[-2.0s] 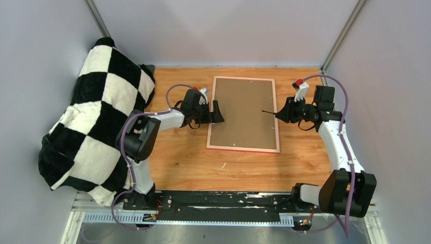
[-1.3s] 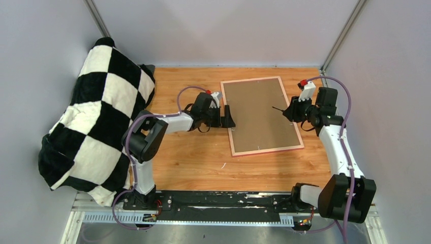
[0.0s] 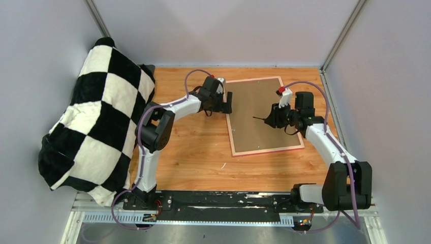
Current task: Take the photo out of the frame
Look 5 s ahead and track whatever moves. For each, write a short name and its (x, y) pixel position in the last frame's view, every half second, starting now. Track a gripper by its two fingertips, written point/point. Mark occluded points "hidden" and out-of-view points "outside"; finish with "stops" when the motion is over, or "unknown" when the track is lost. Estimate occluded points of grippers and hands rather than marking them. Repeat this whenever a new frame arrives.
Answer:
pink wooden picture frame: (259, 115) (259, 115) (257, 116) (246, 118) (229, 121) (228, 121) (228, 121) (229, 121) (231, 122) (233, 122) (235, 123)
thin black screwdriver: (265, 119) (253, 126) (249, 128) (245, 123) (238, 114) (248, 92) (253, 89) (255, 93) (256, 90) (257, 87) (259, 87)
robot's left gripper: (216, 109)/(232, 111) (221, 110)/(232, 110) (224, 111)/(228, 110) (205, 113)/(207, 112) (194, 117)/(196, 116) (191, 117)/(198, 114) (189, 77)/(202, 75) (188, 92)/(198, 91) (196, 91)/(198, 91) (205, 88)/(206, 88) (209, 87)/(211, 87)
robot's right gripper: (265, 121)/(268, 120) (251, 128)/(253, 126) (249, 130)/(252, 128) (247, 129)/(250, 127) (237, 115)/(240, 113) (246, 92)/(249, 90) (252, 92)/(255, 90) (256, 95)/(259, 93) (254, 99)/(257, 97) (253, 96)/(256, 93) (259, 89)/(261, 87)

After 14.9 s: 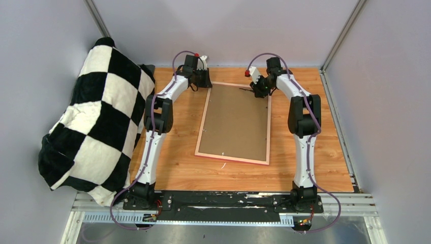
robot's right gripper: (255, 97)/(257, 94) (257, 95)/(258, 93) (260, 96)/(261, 93) (261, 97)/(262, 94) (263, 97)/(264, 94) (263, 98)/(265, 95) (264, 94)/(265, 91) (264, 95)/(266, 93) (263, 96)/(264, 94) stops

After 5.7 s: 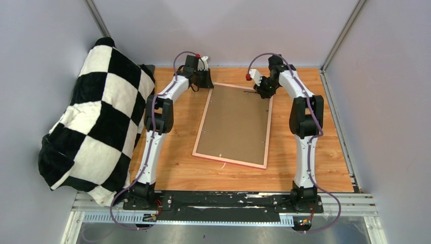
robot's right gripper: (262, 98)/(263, 95) (258, 84)/(258, 80) (263, 84)/(262, 80) (264, 86)/(262, 83) (263, 86)/(262, 83) (264, 87)/(262, 84) (263, 87)/(262, 84) (262, 85)/(261, 82) (263, 87)/(262, 84) stops

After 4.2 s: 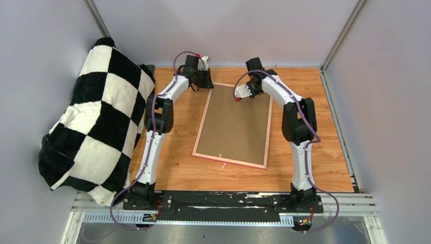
thin black screwdriver: hidden hidden hidden hidden hidden hidden (259, 93) (261, 105) (264, 108) (270, 105) (275, 103)
robot's left gripper: (212, 87)/(213, 87) (212, 87)/(213, 87) (212, 87)/(213, 87) (212, 87)/(213, 87) (212, 87)/(213, 87) (212, 87)/(213, 87) (212, 87)/(213, 87) (212, 87)/(213, 87) (202, 90)/(203, 90) (190, 82)/(205, 79) (218, 114)/(224, 131)
robot's right gripper: (264, 87)/(262, 84) (265, 87)/(263, 84) (264, 87)/(262, 84) (265, 86)/(264, 83) (266, 86)/(264, 83) (266, 87)/(264, 84) (264, 90)/(265, 86) (266, 115)/(269, 113) (272, 118)/(275, 115) (275, 117)/(278, 115) (282, 114)/(285, 112)

